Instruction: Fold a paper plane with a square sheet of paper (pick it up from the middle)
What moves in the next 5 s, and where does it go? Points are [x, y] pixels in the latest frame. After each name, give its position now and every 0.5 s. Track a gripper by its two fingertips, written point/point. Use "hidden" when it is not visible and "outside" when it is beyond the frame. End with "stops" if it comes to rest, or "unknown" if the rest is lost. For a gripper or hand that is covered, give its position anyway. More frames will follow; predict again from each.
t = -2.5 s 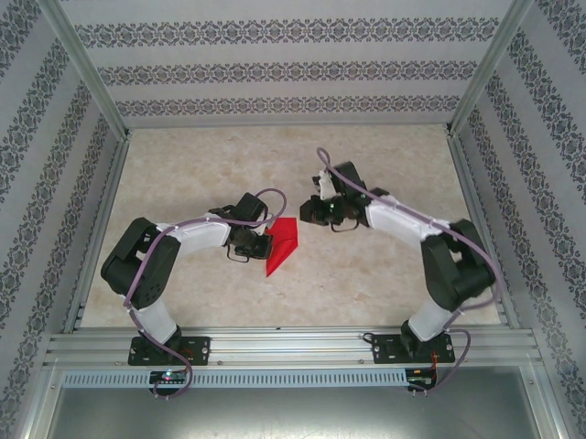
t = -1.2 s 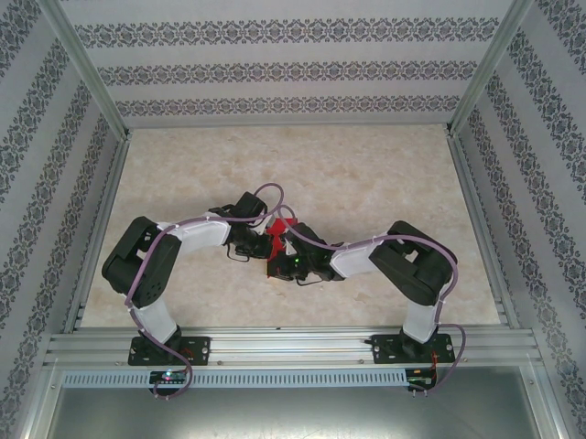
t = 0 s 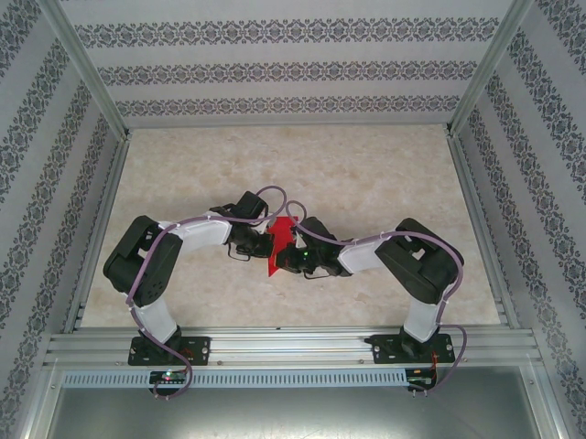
robot's right gripper: [276, 264]/[276, 264] [278, 258]/[279, 258] [284, 255]/[284, 255] [289, 243]/[289, 243] [292, 244]/[293, 244] [296, 241]/[297, 241] [292, 232]/[293, 232] [286, 232]/[287, 232] stops

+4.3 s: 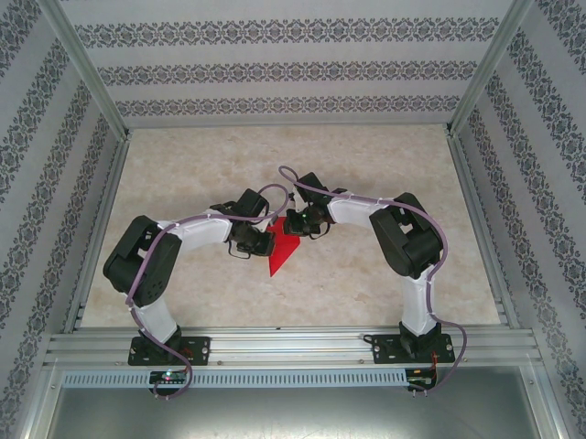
robot's right gripper: [286, 233]/[287, 233] [286, 233]/[287, 233] [286, 233]/[287, 233] [286, 233]/[287, 233] [295, 230]/[295, 230] [273, 270]/[274, 270] [272, 271]/[273, 272] [275, 267]/[275, 267] [281, 253]/[282, 253] [284, 255]/[284, 255] [292, 247]/[292, 247]

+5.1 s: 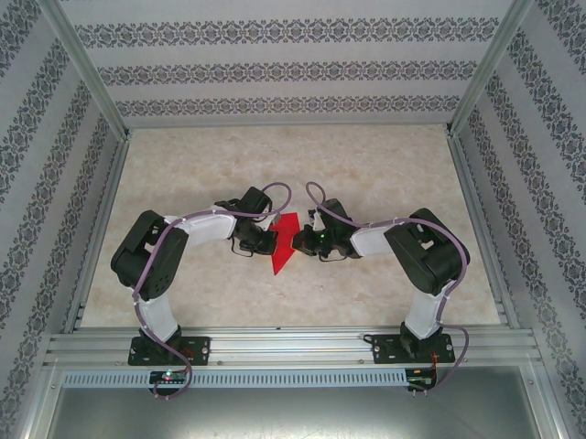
red folded paper: [282, 239] [282, 239] [282, 239] [282, 239] [281, 248] [282, 250] [282, 250] [282, 250] [274, 249] [271, 246] [270, 245]
robot's left gripper: [272, 252]/[272, 252] [272, 251]/[272, 252] [272, 251]/[272, 252] [263, 243]/[273, 245] [271, 244]/[275, 245] [275, 258]/[276, 258] [270, 256]/[271, 256] [269, 256]/[270, 256] [268, 255]/[269, 255] [254, 246]/[256, 246] [253, 255]/[255, 255]
robot's right gripper: [292, 246]/[292, 246] [295, 234]/[295, 234] [296, 238]/[297, 238] [287, 222]/[288, 223] [289, 245]/[291, 246] [297, 237]/[305, 241] [289, 255]/[300, 260] [288, 253]/[299, 258] [278, 252]/[286, 256] [276, 247]/[284, 252] [274, 245]/[282, 251]

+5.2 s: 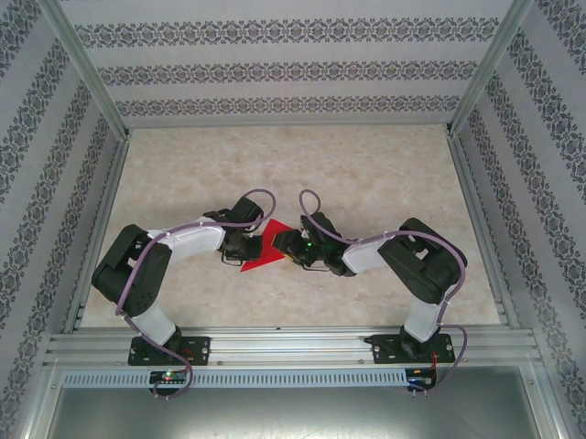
robot's left gripper: [253, 256]/[256, 256] [253, 253]/[257, 253] [259, 250]/[265, 250] [261, 262]/[265, 262] [261, 264]/[263, 264] [261, 264]/[263, 264] [258, 263]/[265, 264] [264, 272]/[276, 275] [263, 270]/[276, 274] [263, 270]/[271, 272] [266, 270]/[266, 270]
robot's right gripper: [273, 244]/[281, 251] [274, 247]/[276, 250] [286, 253]/[288, 255] [275, 248]/[281, 252] [275, 255]/[282, 258] [274, 256]/[281, 258] [278, 258]/[281, 259] [277, 257]/[280, 258] [276, 255]/[280, 257] stops

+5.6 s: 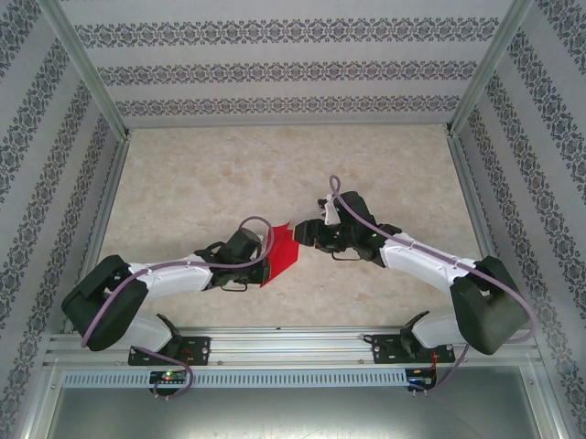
robot's right gripper: [293, 236]/[304, 240] [280, 255]/[282, 255] [271, 252]/[273, 253] [271, 248]/[273, 249] [268, 247]/[272, 249] stops

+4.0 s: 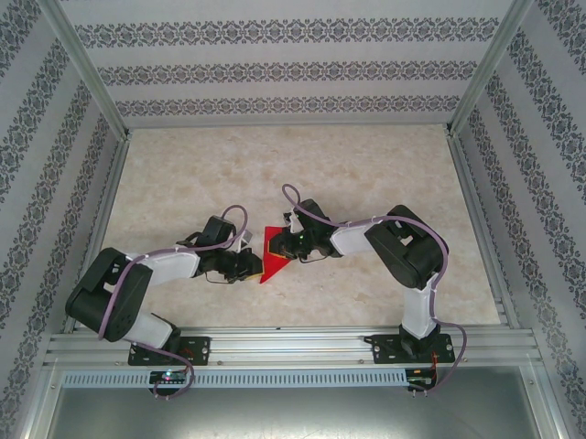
robot's left gripper: [262, 273]/[265, 271] [262, 275]/[263, 275] [262, 277]/[262, 277] [262, 277]/[262, 277] [260, 275]/[264, 273] [260, 277]/[264, 274] [262, 279]/[263, 278] [264, 279]/[265, 279] [269, 281]/[270, 281] [255, 267]/[261, 264] [246, 237]/[250, 233]

